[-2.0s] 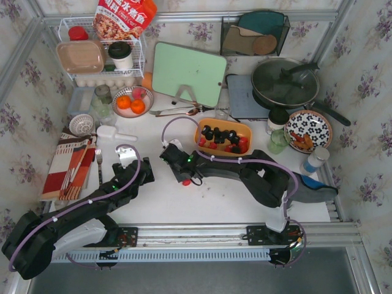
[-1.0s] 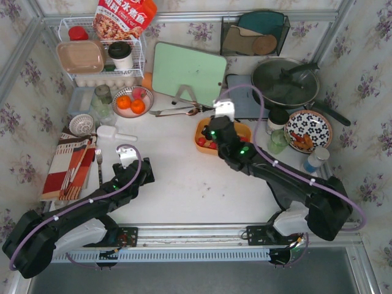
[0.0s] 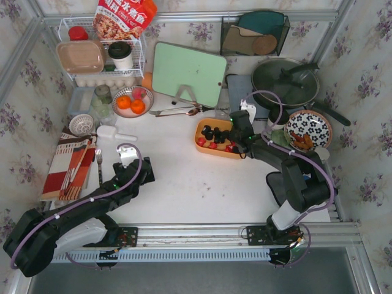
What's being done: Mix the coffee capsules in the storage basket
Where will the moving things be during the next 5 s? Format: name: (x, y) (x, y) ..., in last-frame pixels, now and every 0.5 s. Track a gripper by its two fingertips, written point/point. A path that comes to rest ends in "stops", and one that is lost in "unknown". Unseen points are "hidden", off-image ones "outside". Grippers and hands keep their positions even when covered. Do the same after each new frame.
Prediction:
robot's right gripper: (235, 133)/(240, 134) (231, 135)/(236, 136) (234, 132)/(239, 133) (225, 129)/(236, 131) (231, 123)/(244, 125) (237, 120)/(258, 124) (229, 132)/(250, 131) (243, 142)/(264, 140) (258, 142)/(280, 146) (261, 139)/(282, 143) (259, 131)/(281, 135)

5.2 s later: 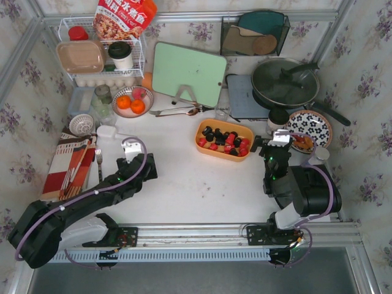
robot's left gripper: (132, 171)/(152, 168) (119, 156)/(141, 156) (100, 158)/(121, 157) (102, 147)/(123, 149) (93, 149)/(114, 146) (92, 152)/(112, 147) (105, 148)/(124, 145) (114, 146)/(133, 147) stops

